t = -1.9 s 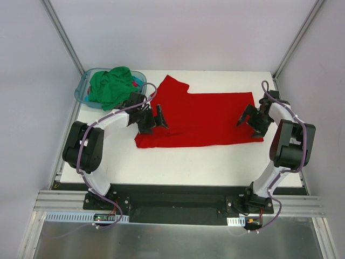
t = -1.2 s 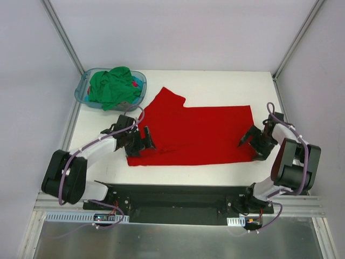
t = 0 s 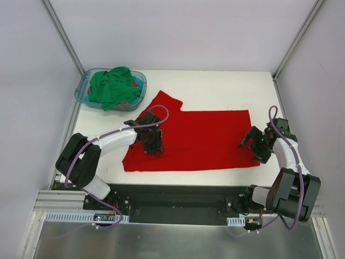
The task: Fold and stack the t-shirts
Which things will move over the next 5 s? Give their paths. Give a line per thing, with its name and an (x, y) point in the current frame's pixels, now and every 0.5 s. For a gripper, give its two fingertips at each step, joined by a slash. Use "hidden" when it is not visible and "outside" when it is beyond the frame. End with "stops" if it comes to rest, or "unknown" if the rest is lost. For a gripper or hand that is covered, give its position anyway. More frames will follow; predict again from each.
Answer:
red t-shirt: (190, 138) (190, 138) (190, 138) (190, 138) (190, 138) (190, 139) (190, 141) (190, 148) (187, 151) stops
robot's left gripper: (157, 154)/(163, 153) (165, 147)/(165, 147) (176, 141)/(176, 141) (172, 136)/(182, 140) (161, 132)/(178, 135) (150, 152)/(168, 152) (148, 156)/(165, 154) (147, 161)/(164, 159) (144, 162)/(162, 160) (154, 97)/(171, 94) (158, 96)/(172, 95)
robot's right gripper: (238, 147)/(251, 158) (238, 147)/(251, 158) (237, 147)/(251, 159) (237, 148)/(251, 159) (232, 147)/(246, 156) (226, 148)/(242, 155) (231, 154)/(246, 162) (231, 160)/(247, 170) (233, 163)/(249, 174) (243, 129)/(260, 140) (242, 128)/(257, 138)

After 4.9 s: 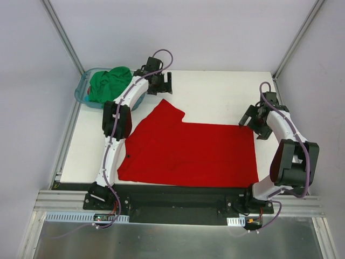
red t-shirt: (187, 151) (187, 151) (187, 151) (187, 152) (187, 152) (187, 152) (187, 153) (188, 153) (189, 155) (190, 156) (190, 159)
robot's left gripper: (157, 94)/(172, 93) (161, 100)/(169, 101) (164, 101)/(164, 101) (165, 103)/(165, 103) (166, 108)/(166, 108) (164, 111)/(165, 111) (165, 112)/(165, 112) (161, 116)/(162, 116) (155, 130)/(155, 130) (151, 137)/(151, 137) (144, 145)/(145, 145)
robot's right gripper: (242, 128)/(257, 137) (242, 129)/(257, 138) (242, 126)/(258, 136) (243, 121)/(257, 129) (245, 121)/(256, 127) (247, 124)/(254, 128) (252, 127)/(252, 127) (250, 128)/(250, 128) (250, 129)/(250, 129) (252, 130)/(252, 130) (253, 134)/(253, 134)

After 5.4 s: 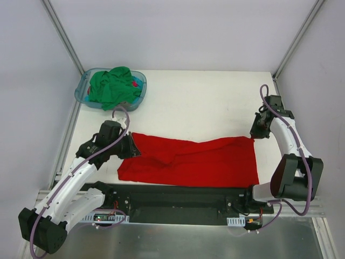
red t-shirt: (189, 161) (188, 162) (188, 162) (188, 162) (192, 158) (197, 145) (191, 137) (184, 134) (182, 130) stops
robot's left gripper: (140, 153)/(140, 153) (137, 160)/(137, 160) (130, 167)/(141, 163) (137, 156)/(153, 150) (152, 144)/(167, 137) (179, 105)/(191, 98) (193, 91)/(200, 80) (191, 85)/(199, 75) (183, 81)/(191, 70) (186, 69)/(199, 63) (175, 129)/(189, 128)
robot's right gripper: (253, 137)/(253, 137) (254, 142)/(254, 142) (252, 145)/(264, 150) (234, 138)/(250, 146) (214, 147)/(228, 153) (209, 152)/(224, 158) (185, 160)/(199, 162) (176, 157)/(190, 159) (182, 155)/(196, 155) (195, 145)/(210, 145) (205, 160)/(221, 162)

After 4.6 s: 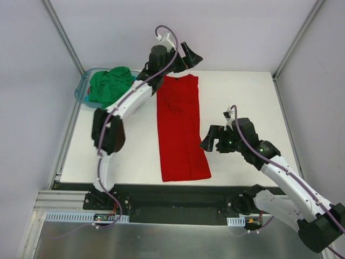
robot's left gripper: (188, 63)/(201, 58) (165, 158)/(179, 156) (159, 173)/(171, 173) (163, 176)/(167, 176) (162, 178)/(163, 178) stops
robot's right gripper: (200, 145)/(216, 145) (204, 165)/(220, 167) (204, 169)/(219, 172) (204, 170)/(219, 173) (202, 172)/(213, 174) (199, 174)/(210, 172) (187, 177)/(193, 175) (189, 178)/(193, 176) (192, 176)/(192, 176) (189, 177)/(189, 177) (183, 177)/(185, 176)

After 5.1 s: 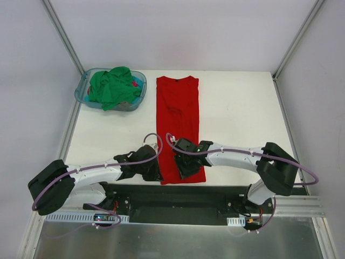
red t-shirt: (179, 131) (179, 131) (179, 132) (178, 132) (177, 138) (176, 138) (175, 126) (175, 121) stops
robot's left gripper: (163, 180)/(163, 179) (163, 180)/(163, 180) (162, 181)/(163, 181) (162, 182)/(162, 181) (159, 190)/(160, 190) (161, 187)/(161, 186) (158, 150)/(159, 150) (156, 132)/(157, 132) (157, 126)/(157, 126) (148, 130)/(162, 123) (140, 147)/(154, 141)
robot's right gripper: (181, 178)/(186, 176) (186, 171)/(203, 166) (202, 177)/(211, 177) (203, 182)/(203, 182) (200, 189)/(200, 189) (196, 183)/(196, 183) (192, 149)/(192, 149) (193, 129)/(193, 129) (194, 124)/(194, 124) (190, 121)/(199, 123) (175, 137)/(190, 134)

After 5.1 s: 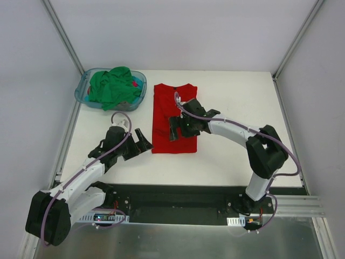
red t-shirt: (175, 119) (175, 119) (175, 119) (175, 119) (175, 119) (175, 120) (174, 121) (174, 121) (174, 128) (175, 139) (176, 151)
robot's left gripper: (138, 152)/(152, 146) (137, 155)/(151, 148) (137, 157)/(152, 150) (147, 151)/(156, 146) (152, 150)/(156, 148) (155, 151)/(156, 151) (155, 152)/(155, 151) (154, 152)/(154, 152) (152, 154)/(153, 154) (147, 160)/(147, 160) (141, 159)/(142, 159)
robot's right gripper: (171, 140)/(185, 137) (163, 123)/(178, 122) (183, 117)/(199, 116) (205, 138)/(222, 140) (201, 141)/(216, 144) (197, 144)/(209, 147) (191, 148)/(196, 149) (190, 150)/(195, 151) (192, 155)/(193, 155) (188, 172)/(188, 172) (185, 184)/(186, 184)

